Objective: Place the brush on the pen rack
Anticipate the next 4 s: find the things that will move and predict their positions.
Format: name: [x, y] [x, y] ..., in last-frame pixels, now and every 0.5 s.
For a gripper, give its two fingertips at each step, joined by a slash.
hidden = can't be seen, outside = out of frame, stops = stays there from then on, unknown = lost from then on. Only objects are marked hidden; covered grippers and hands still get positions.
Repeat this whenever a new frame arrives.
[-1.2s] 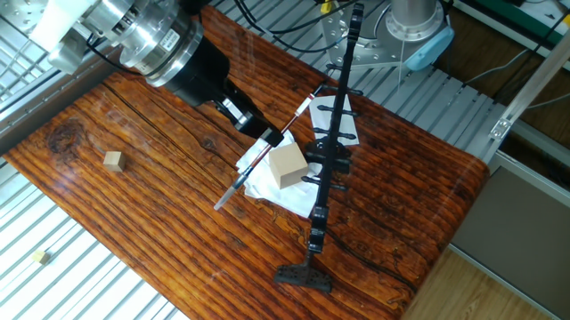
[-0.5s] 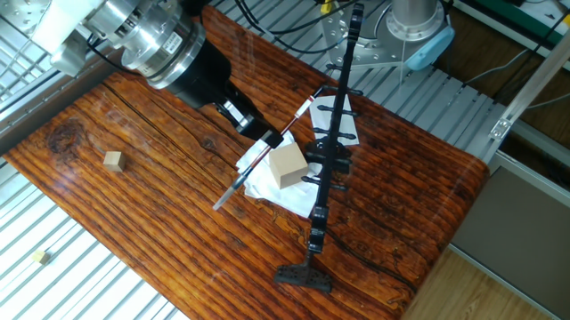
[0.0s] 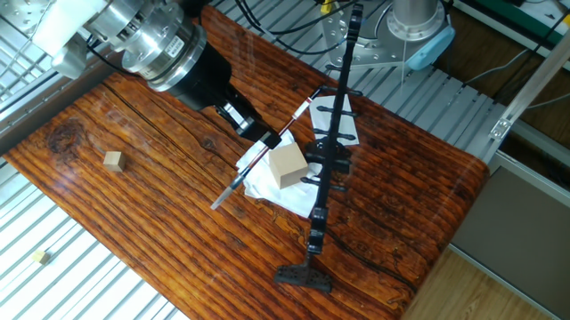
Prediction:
red-handled calligraphy brush: [264, 150] [263, 151] [264, 152] [265, 153] [265, 152] [311, 130] [319, 130] [323, 127] [324, 127]
gripper: [273, 136]/[273, 135] [272, 137]/[272, 136] [272, 138]/[272, 138] [274, 138]/[274, 137] [275, 137]/[273, 135] [276, 141]/[269, 134] [273, 144]/[265, 136] [262, 142]/[259, 140] [224, 137]/[224, 137]

